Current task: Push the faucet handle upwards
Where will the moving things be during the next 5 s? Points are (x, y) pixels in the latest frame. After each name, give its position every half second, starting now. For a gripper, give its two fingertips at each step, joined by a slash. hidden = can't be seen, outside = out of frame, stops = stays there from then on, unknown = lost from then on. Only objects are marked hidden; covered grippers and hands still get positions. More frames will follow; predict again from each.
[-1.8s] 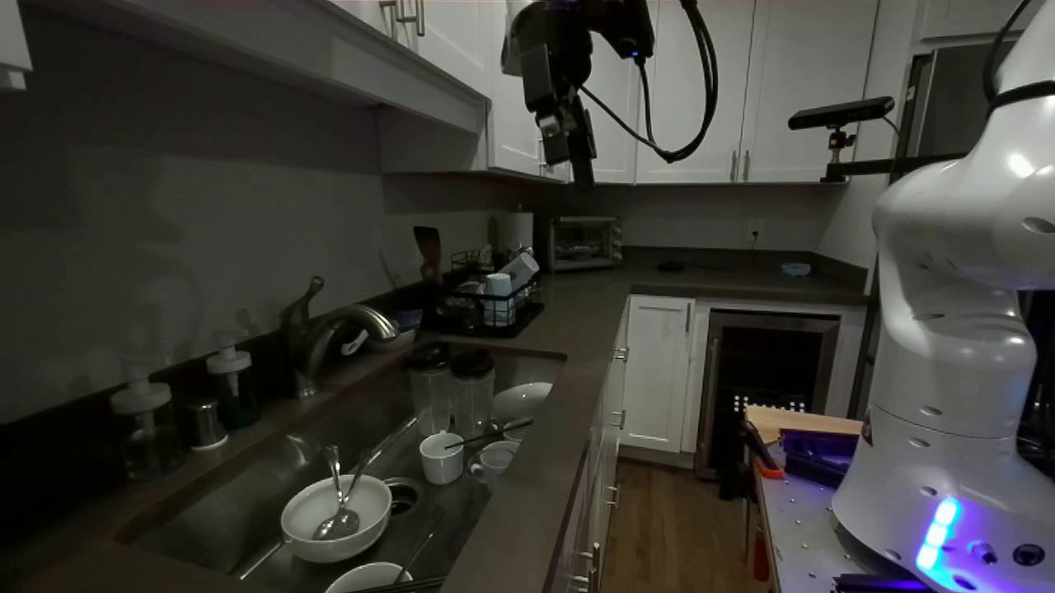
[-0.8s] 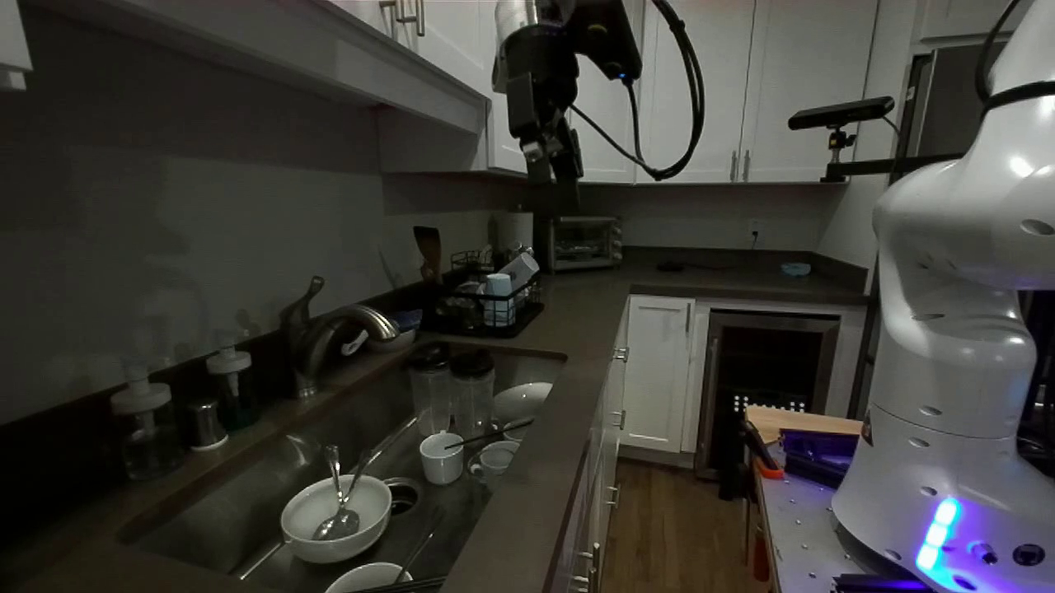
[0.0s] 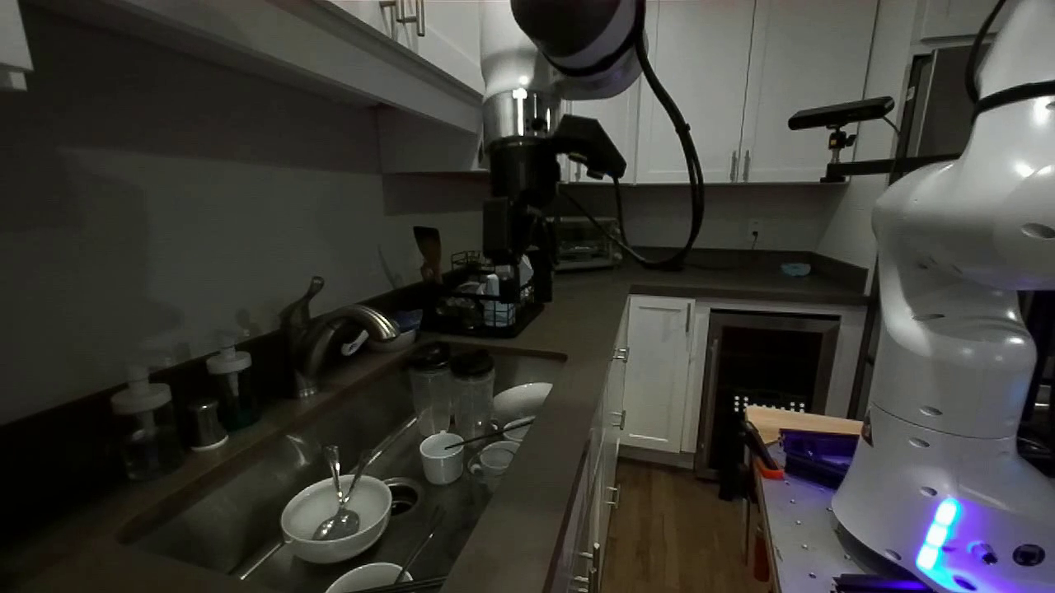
gripper: (543, 302)/(511, 304) (522, 332)/(496, 349) (491, 318)/(469, 339) (462, 277)/(437, 296) (420, 259)/(396, 272) (374, 278)/(365, 284) (355, 292)/(354, 292) (333, 292)/(333, 293) (312, 289)/(311, 289) stops

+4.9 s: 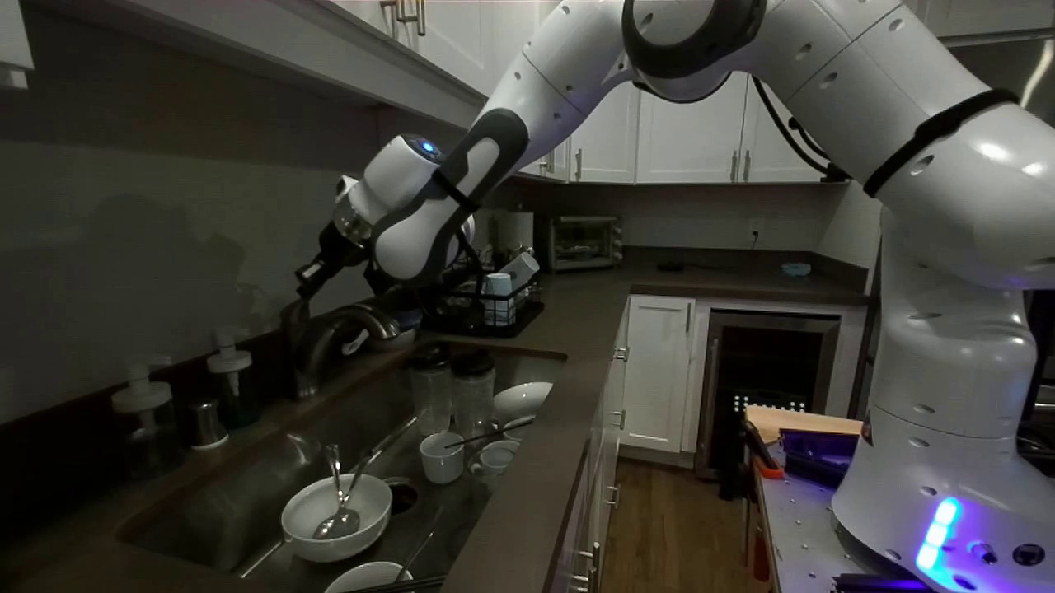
gripper: (304, 294)/(303, 294) (308, 293)/(308, 294) (308, 289)/(307, 289) (309, 285)/(309, 286) (302, 291)/(301, 291) (299, 294)/(299, 294) (316, 304)/(315, 304) (330, 302)/(330, 302) (328, 296)/(327, 297) stops

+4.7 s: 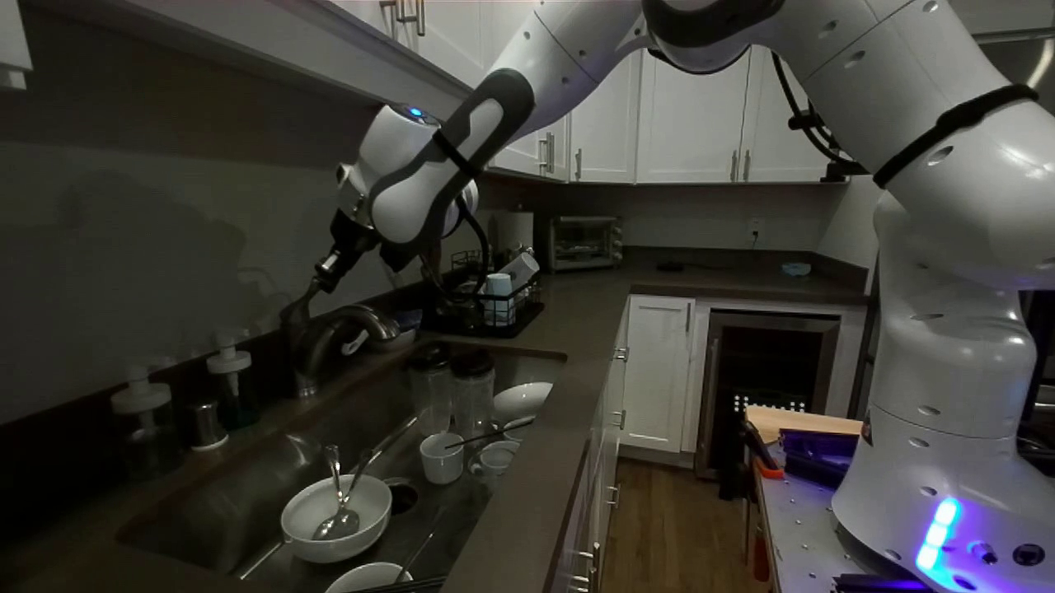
gripper: (328, 289)/(327, 290) (327, 289)/(327, 289) (313, 271)/(312, 272) (312, 265)/(312, 265) (315, 274)/(315, 275) (323, 281)/(322, 281) (332, 292)/(331, 292) (327, 295)/(327, 296) (328, 293)/(327, 293) (326, 291)/(325, 291) (320, 285)/(320, 285)

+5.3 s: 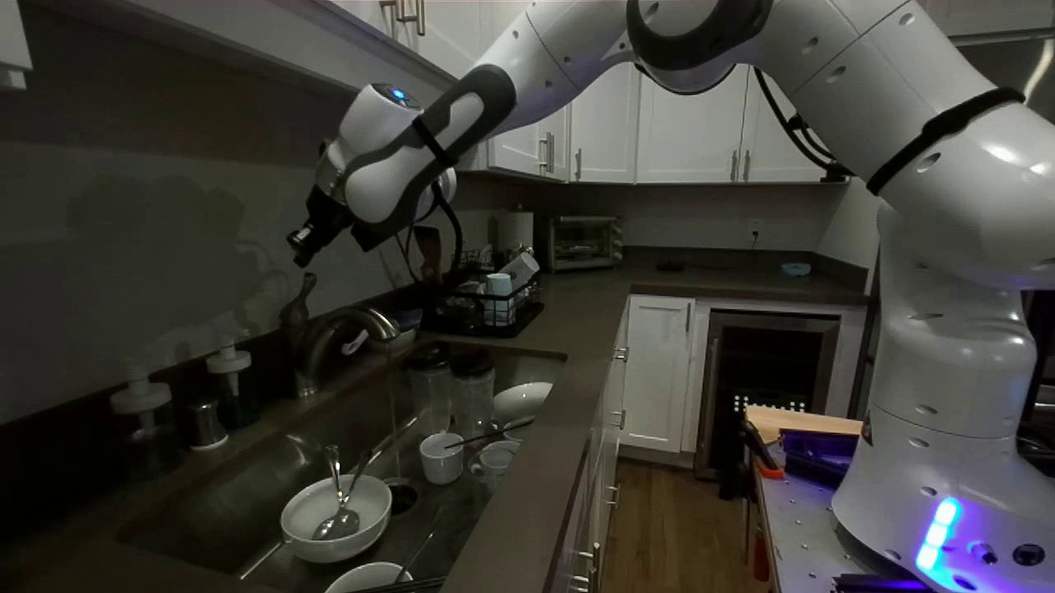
gripper: (302, 264)/(302, 264) (277, 262)/(277, 262) (272, 275)/(271, 275) (280, 286)/(280, 287) (296, 297)/(296, 298) (311, 296)/(311, 296) (312, 294)/(312, 294) (313, 293)/(312, 293) (318, 290)/(318, 291) (322, 284)/(322, 284) (308, 264)/(308, 264)

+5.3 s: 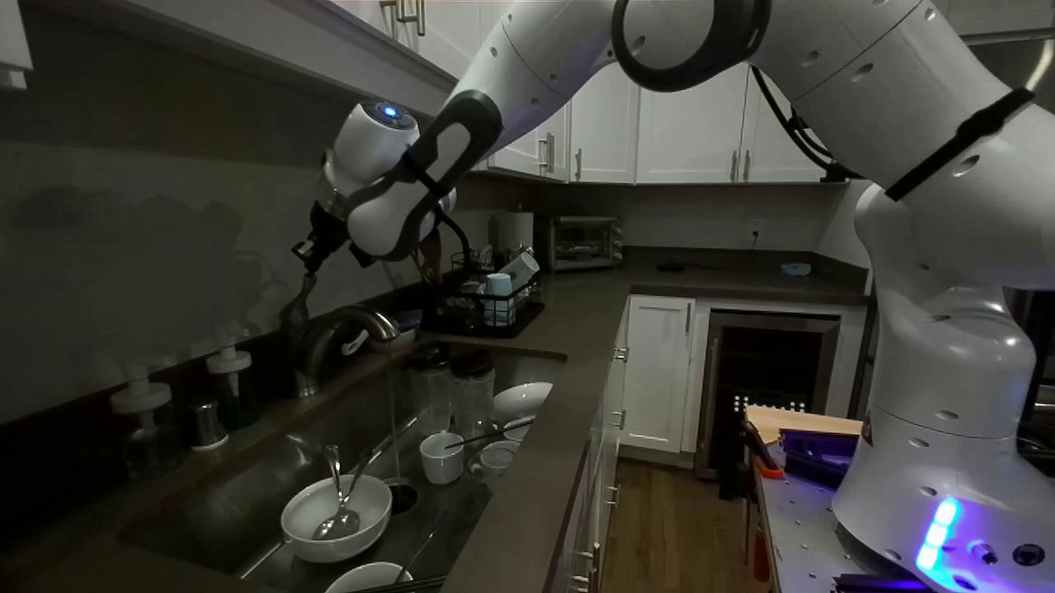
gripper: (312, 268)/(312, 268) (311, 274)/(310, 274) (325, 286)/(325, 286) (324, 294)/(324, 294) (322, 290)/(322, 290) (321, 289)/(321, 289) (317, 287)/(317, 287) (290, 255)/(290, 255) (280, 251)/(280, 251) (291, 250)/(291, 250) (314, 266)/(314, 266)

